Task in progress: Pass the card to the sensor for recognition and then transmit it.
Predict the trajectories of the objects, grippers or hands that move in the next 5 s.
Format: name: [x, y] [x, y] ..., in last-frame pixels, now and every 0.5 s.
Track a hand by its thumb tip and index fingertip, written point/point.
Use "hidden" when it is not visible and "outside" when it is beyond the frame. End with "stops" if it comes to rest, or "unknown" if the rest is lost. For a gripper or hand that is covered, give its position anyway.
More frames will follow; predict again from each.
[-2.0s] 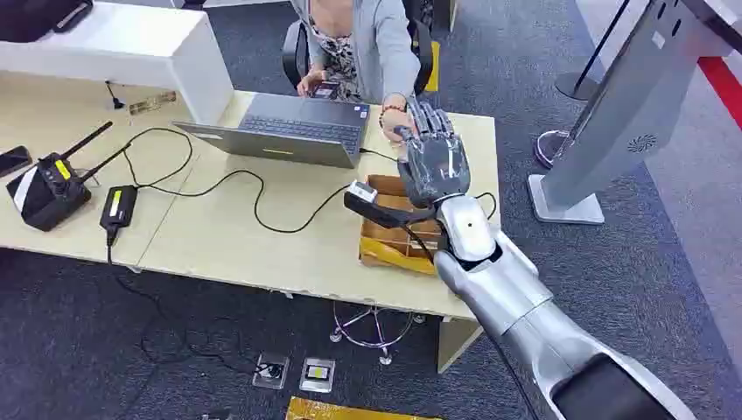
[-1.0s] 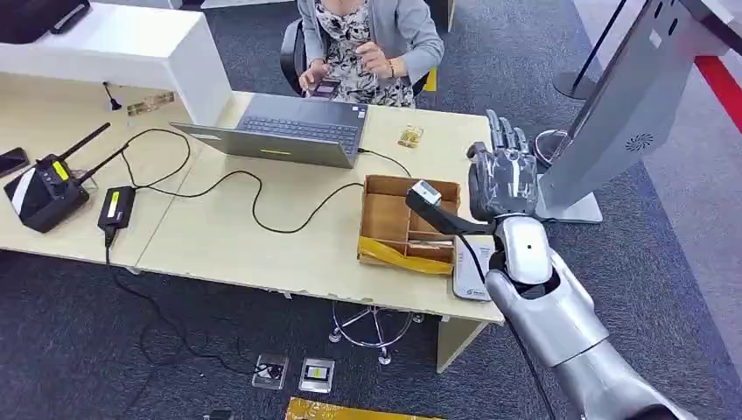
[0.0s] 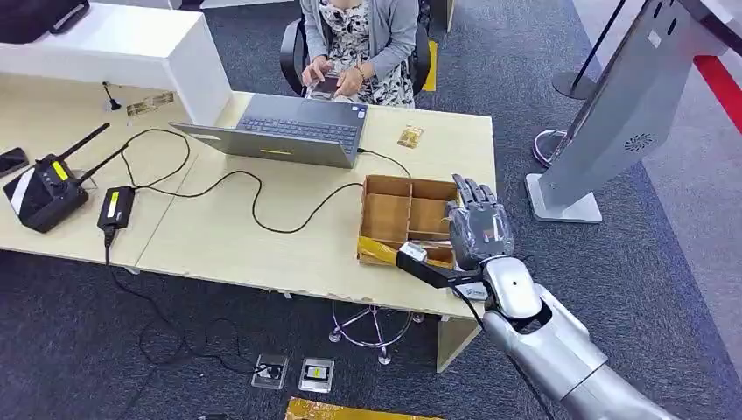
yellow patterned card: [454, 217] [484, 205] [494, 216] [497, 224] hidden hidden hidden hidden hidden [457, 149] [432, 140]
five-fingered robot hand: [450, 210]/[456, 174] [481, 197]/[488, 165] [490, 209]/[498, 178] [494, 216]/[501, 187] [485, 235]/[493, 204] [471, 247]/[478, 216] [458, 253]/[463, 224] [459, 251]/[465, 223] [467, 228]/[475, 197] [455, 157]/[464, 113] [424, 139]/[432, 97]
human hand on the left: [328, 68]/[322, 80] [328, 70]/[315, 85] [328, 70]/[313, 85] [328, 70]/[314, 84] [329, 70]/[318, 82] [329, 70]/[321, 81] [329, 70]/[319, 82] [329, 70]/[316, 85] [329, 70]/[314, 85] [330, 67]/[314, 81] [325, 72]/[309, 89]
human hand on the right: [341, 80]/[334, 95] [340, 80]/[332, 96] [340, 79]/[332, 96] [340, 79]/[332, 96] [340, 78]/[332, 95] [340, 78]/[332, 95] [340, 78]/[332, 96] [343, 78]/[337, 95] [355, 22]/[350, 23] [355, 20]/[354, 27] [408, 93]/[405, 108]

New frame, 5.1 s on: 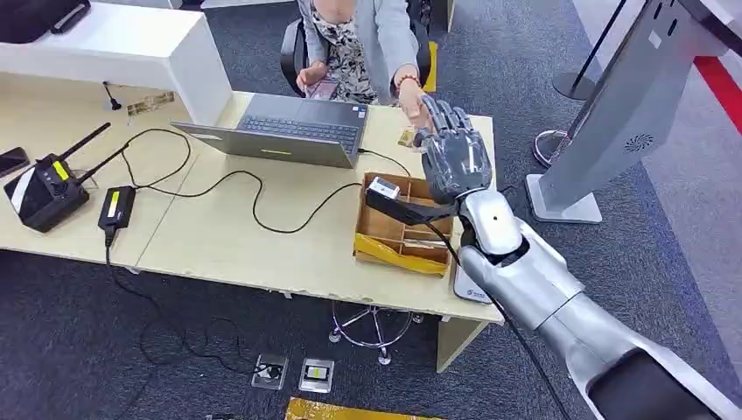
yellow patterned card: [425, 138] [424, 127] [422, 122] [424, 138] stops
five-fingered robot hand: [417, 138]/[424, 97] [415, 159]/[429, 108] [414, 182]/[436, 126] [417, 223]/[448, 169] [410, 276]/[437, 208] [381, 294]/[393, 230] [359, 294]/[365, 234] [369, 283]/[377, 225] [388, 268]/[397, 212] [395, 267]/[405, 213] [402, 255]/[409, 217]
human hand on the left: [323, 73]/[307, 92] [324, 72]/[314, 88] [326, 71]/[320, 84] [329, 69]/[322, 81] [328, 70]/[322, 81] [328, 70]/[320, 81] [327, 70]/[319, 81] [327, 70]/[318, 82] [327, 70]/[314, 86] stops
human hand on the right: [422, 110]/[417, 126] [423, 110]/[425, 122] [424, 112]/[433, 120] [411, 112]/[420, 119] [341, 83]/[338, 97] [332, 86]/[328, 100] stops

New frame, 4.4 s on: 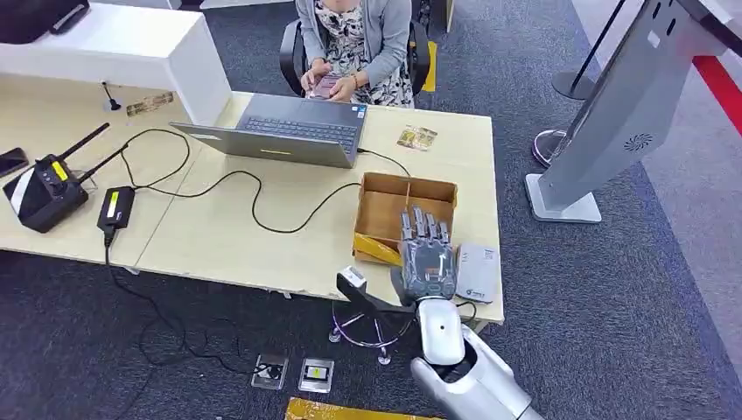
five-fingered robot hand: [394, 269]/[405, 212] [400, 258]/[408, 216] [407, 246]/[412, 220] [412, 240]/[417, 224] [410, 236]/[415, 224] [407, 236]/[412, 225] [405, 214]/[412, 194] [402, 193]/[412, 163] [399, 175]/[411, 138] [388, 180]/[403, 133] [385, 205]/[398, 145]
human hand on the right: [332, 91]/[329, 100] [332, 91]/[329, 100] [332, 91]/[329, 100] [332, 91]/[329, 100] [342, 92]/[340, 101] [378, 81]/[369, 96] [390, 97]/[382, 113] [403, 112]/[395, 129] [411, 123]/[411, 138] [389, 115]/[395, 127] [364, 109]/[371, 123]

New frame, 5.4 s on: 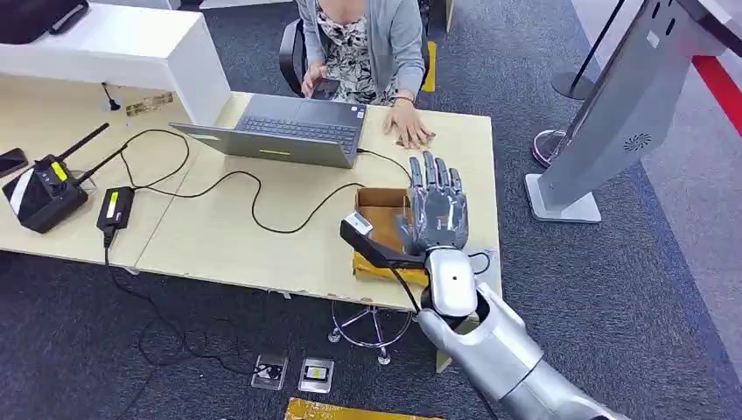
five-fingered robot hand: [399, 216]/[414, 158] [399, 239]/[412, 173] [394, 247]/[403, 183] [389, 249]/[396, 186] [386, 251]/[390, 189] [390, 252]/[395, 194] [399, 256]/[405, 200] [411, 257]/[415, 205] [411, 252]/[416, 210] [412, 247]/[417, 215] [413, 241]/[419, 222]
human hand on the left: [325, 73]/[311, 89] [325, 72]/[312, 87] [325, 71]/[313, 87] [326, 71]/[314, 87] [327, 72]/[315, 87] [328, 71]/[317, 85] [331, 70]/[327, 80] stops

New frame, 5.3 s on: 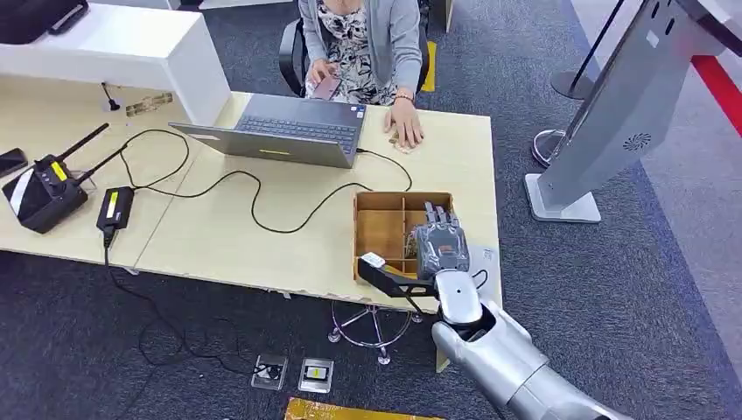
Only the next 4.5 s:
yellow patterned card: [417, 242] [421, 200] [425, 153] [427, 148] [444, 150] [434, 134] hidden [465, 140] stops
five-fingered robot hand: [414, 238]/[421, 226] [420, 182]/[433, 149] [430, 130]/[448, 86] [434, 122]/[452, 84] [450, 130]/[470, 97] [426, 155]/[451, 106] [453, 148]/[467, 110] [568, 185]/[583, 157] outside outside
human hand on the right: [386, 130]/[402, 145] [386, 130]/[402, 145] [386, 130]/[400, 145] [406, 126]/[419, 137] [442, 129]/[443, 146] [439, 123]/[448, 128] [445, 120]/[464, 128] [453, 124]/[469, 131] stops

